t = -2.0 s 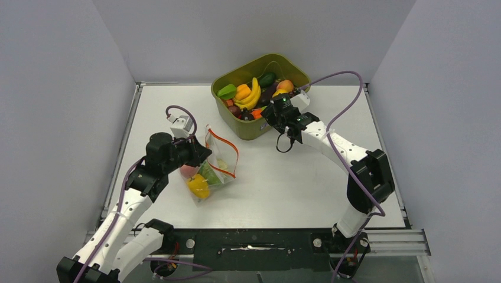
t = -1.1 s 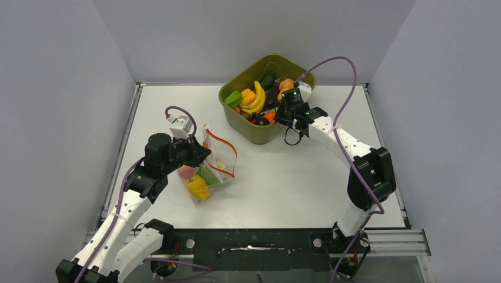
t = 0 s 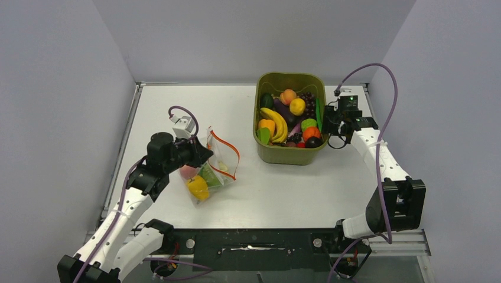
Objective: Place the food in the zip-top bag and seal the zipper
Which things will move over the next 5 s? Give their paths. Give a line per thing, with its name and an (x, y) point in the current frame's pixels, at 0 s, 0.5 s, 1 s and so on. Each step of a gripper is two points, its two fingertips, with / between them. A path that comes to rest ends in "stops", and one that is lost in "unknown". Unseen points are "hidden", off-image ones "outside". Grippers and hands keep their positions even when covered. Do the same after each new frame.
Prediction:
clear zip-top bag with red zipper: (211, 168) (210, 168) (213, 166) (218, 167) (217, 168) (217, 168) (217, 168) (220, 165) (223, 162) stops
yellow banana bunch: (276, 125) (276, 125) (276, 125) (276, 125) (277, 126) (277, 126) (277, 124) (271, 125) (265, 128) (259, 130) (252, 135)
robot's left gripper: (212, 151)/(212, 151) (215, 152)/(215, 152) (221, 148)/(221, 148) (221, 155)/(221, 155) (221, 157)/(221, 157) (221, 157)/(221, 157) (222, 156)/(222, 156) (222, 146)/(222, 146) stops
robot's right gripper: (327, 129)/(338, 130) (322, 113)/(334, 115) (296, 104)/(307, 102) (274, 115)/(282, 112) (268, 114)/(277, 108) (269, 115)/(274, 112) (274, 109)/(279, 105) (282, 92)/(288, 88) (289, 93)/(295, 90) (270, 109)/(276, 105) (254, 123)/(260, 120)

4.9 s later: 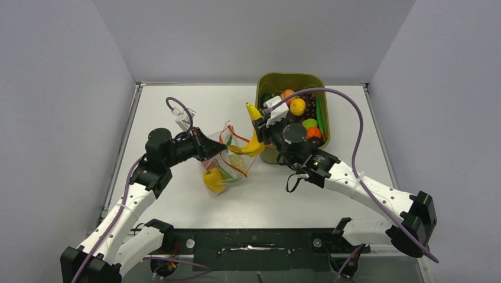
clear zip-top bag with red zipper: (226, 159) (223, 161) (216, 163) (211, 165) (210, 166) (216, 166) (216, 167) (205, 165) (189, 164) (188, 164) (198, 167)
yellow banana bunch: (252, 134) (248, 144) (242, 153) (239, 159) (237, 162) (240, 163) (241, 174) (239, 173) (238, 172) (237, 171) (237, 176)
robot's left gripper: (226, 145)/(226, 145) (226, 145)/(226, 145) (227, 147)/(227, 147) (227, 147)/(227, 147) (224, 147)/(224, 147) (222, 146)/(222, 146) (220, 149)/(220, 149) (201, 142)/(201, 142) (182, 143)/(182, 143) (186, 145)/(186, 145) (201, 155)/(201, 155)
robot's right gripper: (256, 120)/(263, 116) (250, 124)/(257, 122) (243, 138)/(251, 138) (237, 145)/(245, 146) (225, 155)/(237, 154) (237, 158)/(248, 150) (255, 176)/(263, 163) (241, 194)/(240, 180) (231, 196)/(228, 182) (231, 194)/(230, 192) (241, 201)/(240, 198)

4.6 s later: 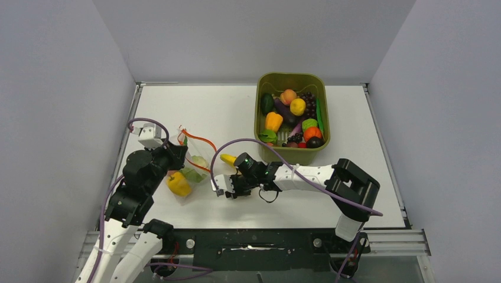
clear zip-top bag with red zipper: (188, 164) (200, 168) (211, 172) (214, 172) (213, 173) (212, 173) (216, 168) (222, 169) (221, 158) (219, 149) (225, 150)
yellow banana bunch: (237, 171) (236, 176) (236, 182) (227, 186) (230, 186) (232, 183) (227, 178) (226, 168) (228, 160) (227, 149) (231, 145)
robot's left gripper: (186, 145)/(186, 145) (201, 155)/(201, 155) (211, 157)/(211, 157) (217, 160)/(217, 160) (214, 161)/(214, 161) (218, 164)/(218, 164) (219, 167)/(219, 167) (220, 171)/(220, 171) (221, 174)/(221, 174) (222, 175)/(222, 175) (220, 167)/(220, 167)
robot's right gripper: (231, 194)/(230, 192) (241, 201)/(241, 198) (240, 201)/(240, 198) (228, 200)/(227, 197) (232, 192)/(232, 190) (232, 183)/(232, 182) (229, 176)/(229, 175) (227, 178)/(227, 175) (228, 182)/(228, 179) (226, 175)/(225, 172) (226, 165)/(227, 163)

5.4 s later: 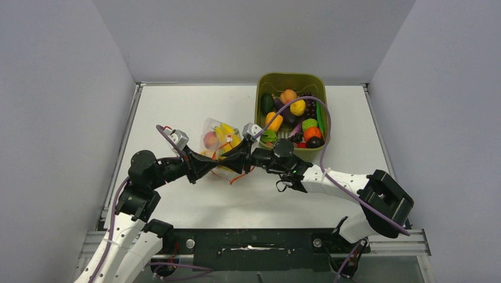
clear zip-top bag with red zipper: (224, 149) (201, 199) (202, 167) (205, 182) (216, 175) (217, 164) (214, 155) (217, 150) (218, 149) (217, 152) (217, 156)
yellow banana bunch: (228, 144) (204, 178) (207, 158) (211, 167) (218, 163) (216, 154) (211, 144) (213, 138) (213, 137) (212, 140) (211, 144)
robot's left gripper: (218, 161)/(218, 161) (216, 158)/(216, 158) (215, 157)/(215, 157) (215, 156)/(215, 156) (214, 155)/(214, 155) (205, 139)/(205, 139) (199, 132)/(199, 132) (203, 134)/(203, 134) (199, 127)/(199, 127) (206, 138)/(209, 138) (208, 142)/(208, 142)
robot's right gripper: (221, 159)/(222, 156) (227, 155)/(233, 149) (229, 155)/(235, 150) (226, 159)/(231, 155) (229, 158)/(229, 158) (235, 134)/(235, 134) (237, 142)/(237, 142) (225, 139)/(225, 139) (230, 138)/(230, 138) (224, 141)/(224, 141) (225, 141)/(225, 141)

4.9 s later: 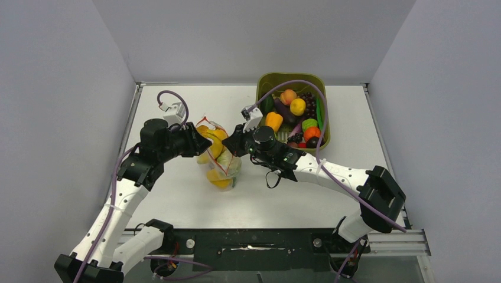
clear zip-top bag with red zipper: (218, 155) (214, 159) (215, 166) (218, 171) (217, 174) (217, 177) stops
yellow banana bunch: (212, 142) (208, 149) (210, 156) (215, 160) (214, 162) stops
robot's left gripper: (206, 142)/(210, 142) (207, 139)/(207, 139) (210, 143)/(210, 143) (216, 150)/(216, 150) (217, 153)/(217, 153) stops
robot's right gripper: (224, 141)/(224, 141) (226, 140)/(228, 139) (236, 129)/(247, 125) (271, 112)/(285, 108) (286, 108)/(301, 103) (288, 108)/(303, 100) (293, 110)/(308, 101) stops

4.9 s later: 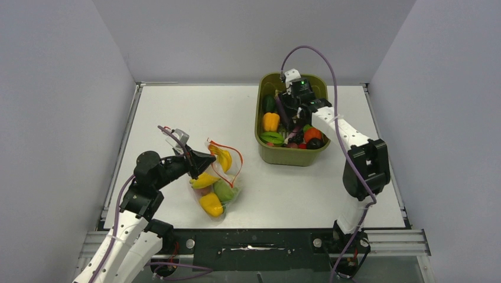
clear zip-top bag with red zipper: (215, 179) (217, 173) (219, 168) (219, 165) (220, 163) (221, 161) (222, 157) (225, 152) (227, 147) stops
yellow banana bunch: (214, 167) (214, 162) (215, 157) (217, 153) (220, 150) (223, 147) (224, 144) (225, 140) (226, 136) (225, 134) (222, 134)
round yellow lemon: hidden hidden (256, 136) (252, 140) (242, 150) (233, 159) (232, 157) (232, 154) (232, 151) (229, 150) (225, 150)
robot's left gripper: (215, 156)/(215, 156) (217, 148)/(217, 148) (218, 146)/(218, 146) (220, 145)/(220, 145) (222, 144)/(222, 144) (224, 146)/(224, 146) (223, 146)/(223, 146) (223, 147)/(223, 147) (222, 147)/(222, 147) (212, 134)/(212, 134) (210, 135)/(210, 135)
robot's right gripper: (293, 108)/(307, 102) (290, 117)/(304, 112) (269, 127)/(281, 119) (246, 143)/(254, 134) (229, 159)/(236, 152) (226, 155)/(236, 148) (235, 149)/(248, 141) (248, 148)/(253, 146) (248, 152)/(248, 152) (236, 135)/(236, 135) (232, 132)/(232, 132)

